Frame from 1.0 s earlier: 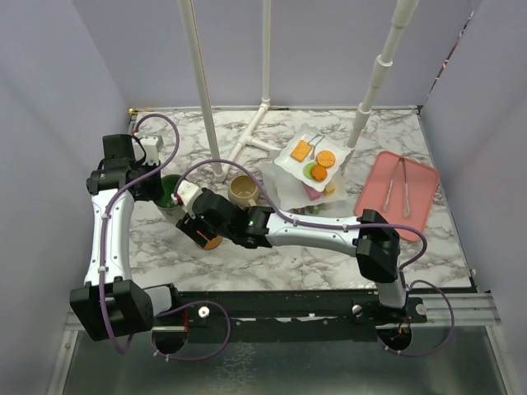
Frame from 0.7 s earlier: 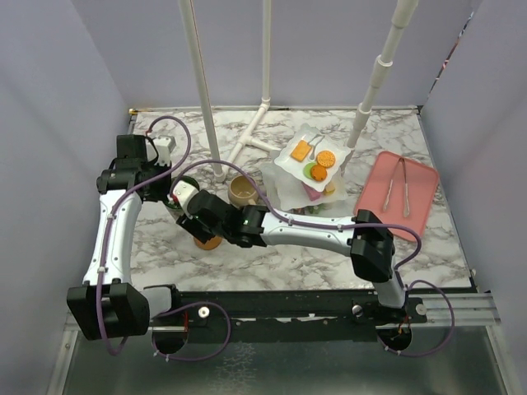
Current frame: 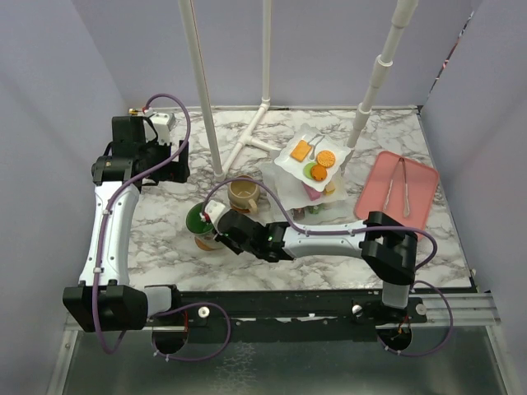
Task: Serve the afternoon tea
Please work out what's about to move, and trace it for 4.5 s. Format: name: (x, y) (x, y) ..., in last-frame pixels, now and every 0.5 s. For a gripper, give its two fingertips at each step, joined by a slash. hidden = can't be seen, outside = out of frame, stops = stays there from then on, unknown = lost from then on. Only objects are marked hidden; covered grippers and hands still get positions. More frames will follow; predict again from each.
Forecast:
robot's left gripper: (159, 167)/(189, 172) (156, 164)/(186, 170) (155, 169)/(184, 176) (158, 184)/(185, 191) (154, 181)/(182, 186) (150, 179)/(177, 181) (151, 177)/(178, 179) (155, 179)/(181, 181) (170, 187)/(196, 188) (174, 188)/(200, 190)
robot's right gripper: (225, 239)/(227, 236) (224, 246)/(225, 243) (219, 246)/(221, 244) (217, 252)/(228, 235) (216, 231)/(236, 207) (291, 155)/(319, 143) (340, 134)/(368, 132) (406, 132)/(429, 148) (396, 180)/(419, 196) (381, 177)/(407, 187)

